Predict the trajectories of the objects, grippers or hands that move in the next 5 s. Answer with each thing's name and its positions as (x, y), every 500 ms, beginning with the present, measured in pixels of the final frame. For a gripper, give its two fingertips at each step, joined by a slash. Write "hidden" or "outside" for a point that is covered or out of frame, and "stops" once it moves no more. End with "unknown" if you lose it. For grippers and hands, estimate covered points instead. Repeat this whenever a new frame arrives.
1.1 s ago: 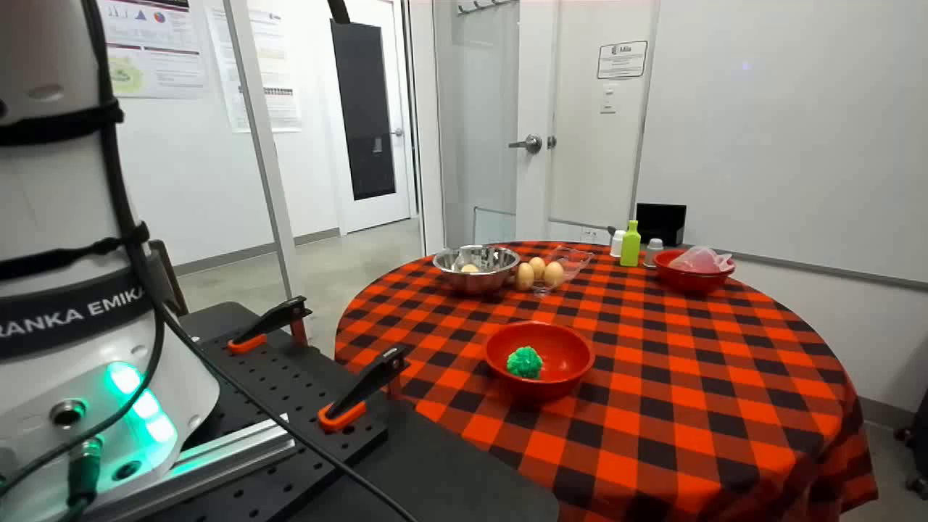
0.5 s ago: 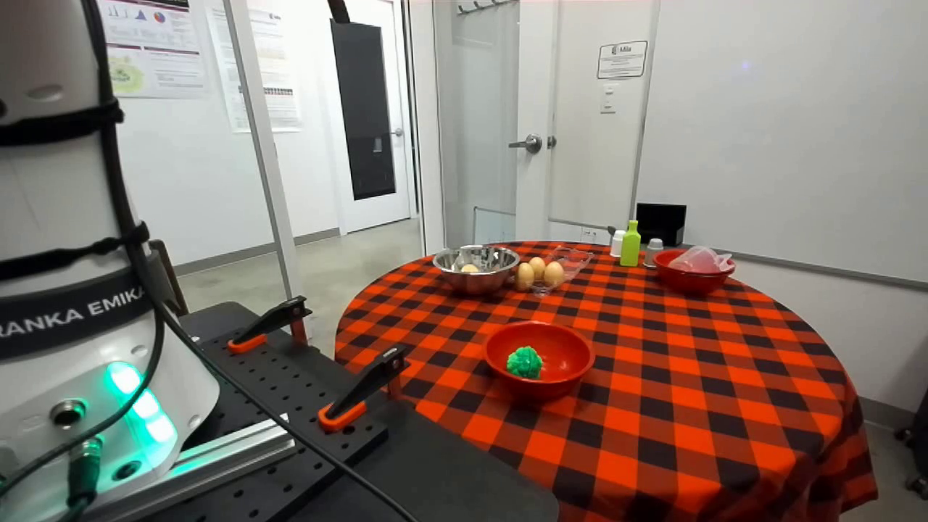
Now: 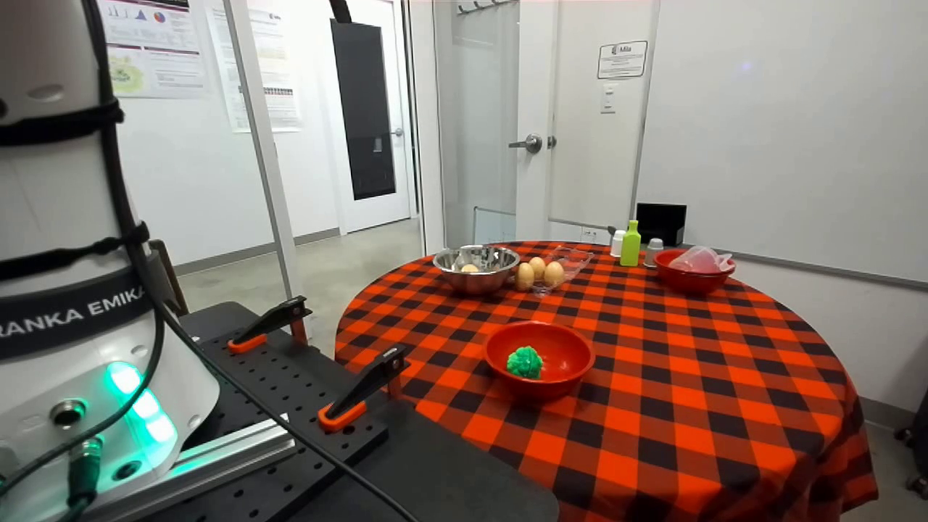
gripper: outside/(350, 22) (435, 30)/(406, 55) (486, 110)/(455, 115) (515, 193)/(487, 182) (508, 269)/(488, 248) (507, 306)/(491, 282) (518, 330)/(505, 304) (535, 350)/(522, 322) (545, 370)/(533, 341) (546, 381)/(535, 350) (539, 383)/(530, 352)

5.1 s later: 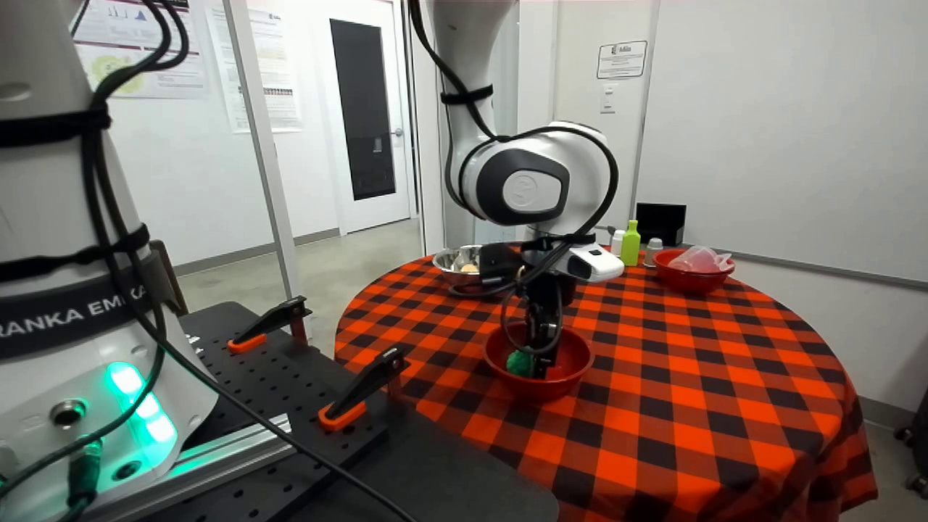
green toy broccoli: (523, 362) (516, 360) (517, 357) (523, 342) (511, 298) (465, 265) (455, 282) (445, 300) (437, 316) (443, 323) (445, 323)
gripper: (538, 383)/(530, 353) (529, 384)/(526, 367) (529, 384)/(527, 368) (536, 366)/(535, 350) (529, 320)/(525, 305) (480, 282)/(474, 269) (451, 278)/(443, 267) (440, 305)/(433, 293) (451, 331)/(445, 318) (457, 340)/(451, 323) (463, 339)/(455, 313)

